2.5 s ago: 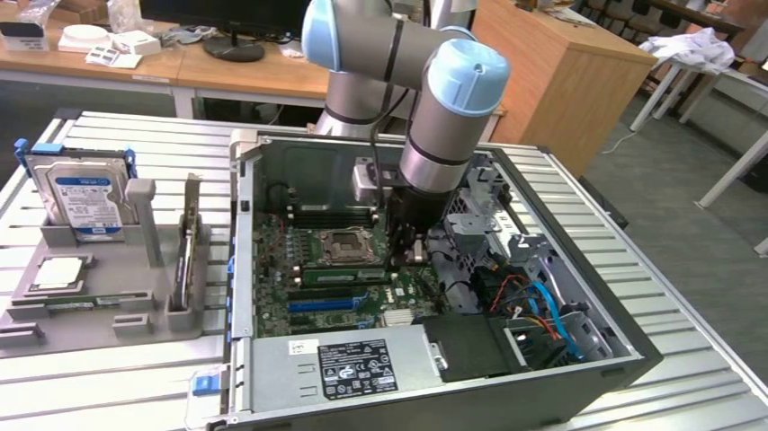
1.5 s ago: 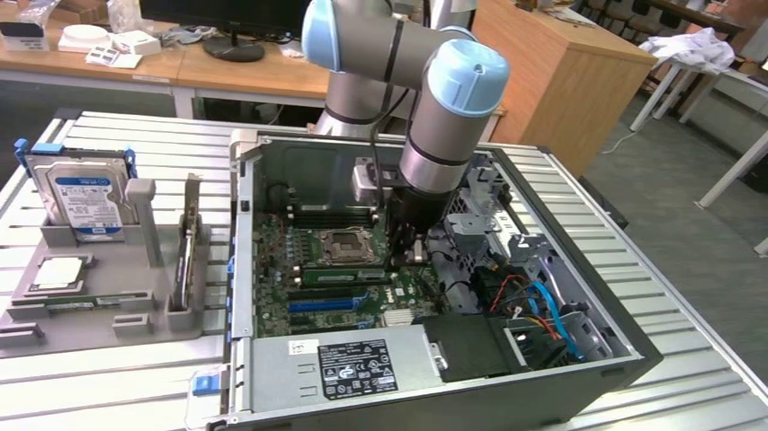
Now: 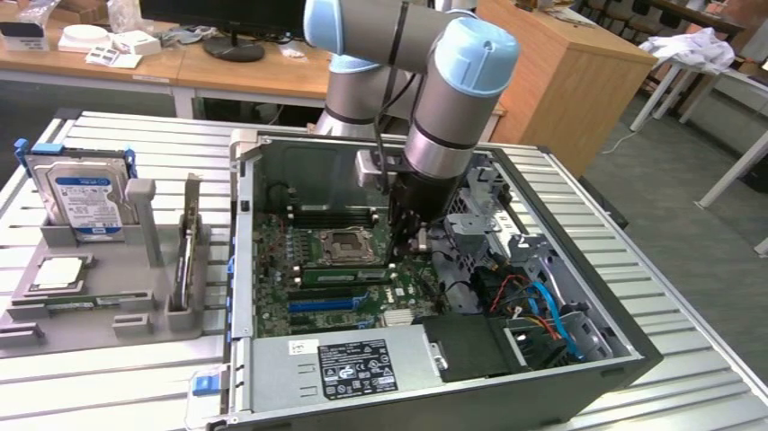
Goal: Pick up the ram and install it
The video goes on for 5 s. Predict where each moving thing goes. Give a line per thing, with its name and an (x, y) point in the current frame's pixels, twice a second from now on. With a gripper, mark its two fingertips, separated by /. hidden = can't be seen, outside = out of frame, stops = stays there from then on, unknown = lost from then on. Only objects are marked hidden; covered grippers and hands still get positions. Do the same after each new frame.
gripper: (392, 260)/(393, 261) (393, 258)/(393, 259) (393, 258)/(393, 259) (387, 259)/(387, 259) (354, 260)/(354, 260) (345, 260)/(346, 261) (338, 260)/(338, 261) (332, 261)/(332, 261) stops

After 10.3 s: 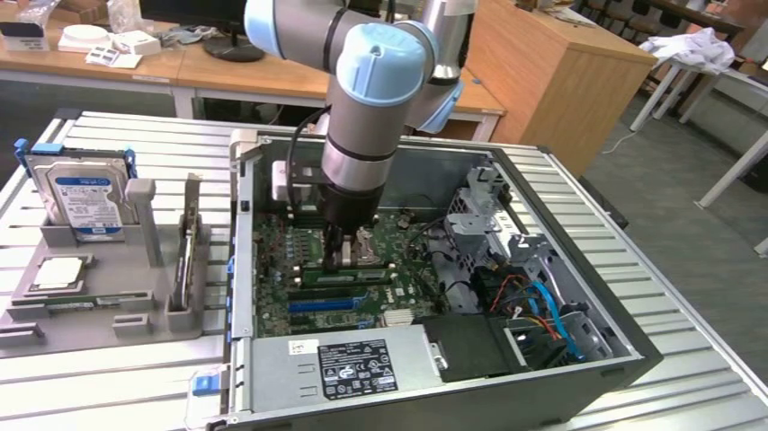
gripper: (329, 272)/(329, 272) (329, 272)/(329, 273) (329, 272)/(329, 273) (329, 273)/(329, 273) (329, 273)/(329, 273) (329, 273)/(329, 273) (329, 273)/(329, 273) (329, 269)/(329, 270) (330, 265)/(330, 265) (331, 260)/(331, 260) (332, 255)/(332, 256)

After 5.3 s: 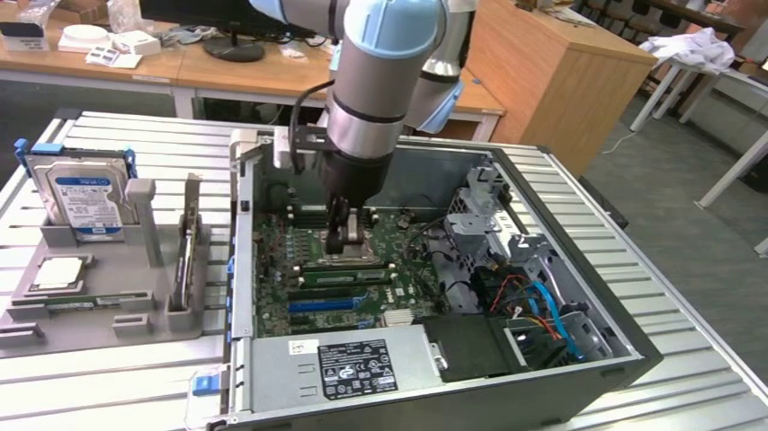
gripper: (333, 252)/(333, 252) (334, 245)/(334, 245) (336, 238)/(336, 238) (337, 230)/(337, 231) (339, 223)/(339, 223) (340, 215)/(340, 215) (342, 209)/(342, 209) (342, 204)/(342, 204) (343, 204)/(343, 204) (346, 204)/(346, 204) (356, 204)/(356, 204)

